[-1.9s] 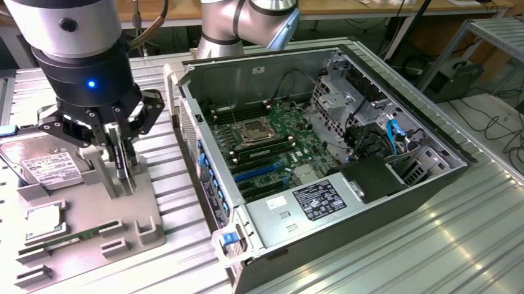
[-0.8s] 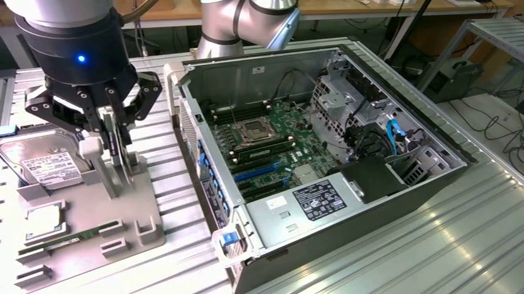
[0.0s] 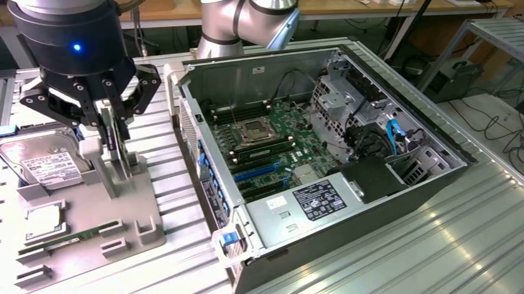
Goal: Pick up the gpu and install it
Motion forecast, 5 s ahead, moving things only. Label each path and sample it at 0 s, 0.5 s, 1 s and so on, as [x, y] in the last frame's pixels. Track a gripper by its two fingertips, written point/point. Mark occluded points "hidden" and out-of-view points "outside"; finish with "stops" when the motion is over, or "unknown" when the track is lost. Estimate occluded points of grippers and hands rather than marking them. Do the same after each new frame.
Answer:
graphics card: [115, 140] [113, 135] [111, 131] [110, 127] [108, 122] [106, 117] [104, 110] [101, 103] [101, 100] stops
gripper: [124, 136]/[110, 139] [123, 133]/[108, 136] [122, 129]/[107, 132] [121, 126]/[105, 129] [119, 123]/[104, 126] [117, 117]/[102, 120] [115, 111]/[99, 114] [114, 106]/[97, 109] stops

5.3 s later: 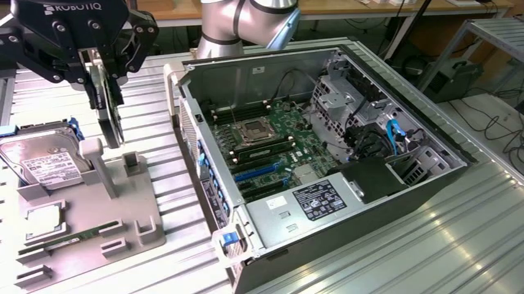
graphics card: [105, 98] [108, 97] [111, 97] [114, 96] [117, 96] [120, 96] [124, 95] [128, 94] [132, 94] [136, 93] [138, 93]
gripper: [117, 102]/[101, 105] [121, 102]/[104, 105] [123, 101]/[106, 104] [125, 101]/[109, 104] [128, 100]/[112, 103] [131, 100]/[115, 103] [134, 100]/[118, 102] [138, 99]/[122, 102] [140, 99]/[125, 101] [144, 98]/[128, 101] [146, 98]/[130, 101]

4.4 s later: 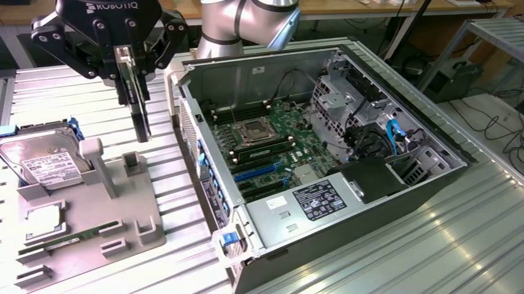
graphics card: [135, 93] [138, 93] [140, 92] [143, 92] [145, 92] [150, 91] [155, 90] [160, 89] [165, 88] [171, 88] [176, 87]
gripper: [143, 98]/[127, 101] [145, 98]/[130, 101] [148, 97]/[132, 100] [150, 97]/[135, 100] [152, 97]/[137, 100] [154, 97]/[139, 99] [159, 96]/[144, 98] [164, 95]/[150, 98] [169, 94]/[155, 97] [174, 93]/[160, 96] [179, 93]/[165, 95]

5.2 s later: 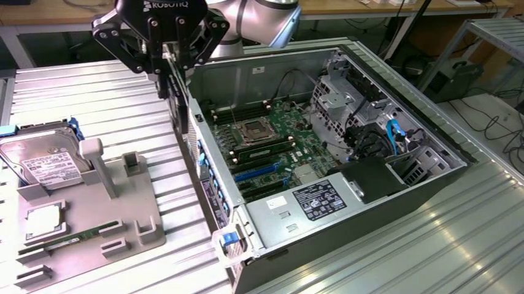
graphics card: [178, 87] [182, 86] [187, 85] [192, 84] [197, 84] [202, 83] [206, 83] [211, 82] [215, 82] [219, 82] [224, 81]
gripper: [180, 92]/[166, 95] [185, 92]/[171, 94] [189, 91]/[176, 93] [194, 90]/[180, 93] [199, 90]/[185, 92] [203, 89]/[190, 91] [208, 88]/[194, 91] [211, 88]/[198, 90] [215, 87]/[202, 90] [218, 87]/[206, 89] [222, 86]/[210, 88]

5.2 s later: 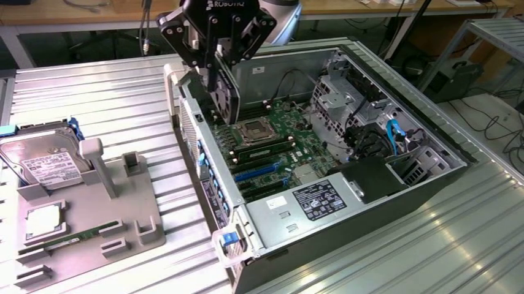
graphics card: [225, 81] [228, 80] [231, 80] [235, 79] [237, 79] [241, 79] [245, 78] [249, 78] [253, 77] [257, 77] [262, 76]
gripper: [224, 86]/[211, 88] [226, 86]/[214, 88] [229, 85]/[217, 87] [233, 85]/[220, 87] [235, 84]/[223, 87] [238, 84]/[226, 86] [241, 84]/[229, 86] [245, 83]/[233, 85] [249, 83]/[237, 85] [253, 82]/[241, 84] [257, 82]/[246, 84]

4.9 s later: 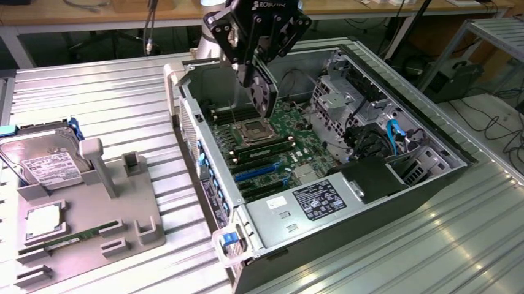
graphics card: [261, 76] [267, 75] [273, 74] [280, 74] [288, 73] [295, 72] [299, 71] [302, 71] [306, 71] [310, 70] [312, 68]
gripper: [256, 82]/[245, 84] [262, 81]/[251, 83] [268, 80]/[257, 82] [274, 79]/[264, 81] [281, 79]/[271, 81] [289, 79]/[279, 81] [295, 79]/[286, 81] [300, 80]/[291, 82] [303, 78]/[294, 80] [306, 77]/[296, 79] [308, 76]/[299, 77]

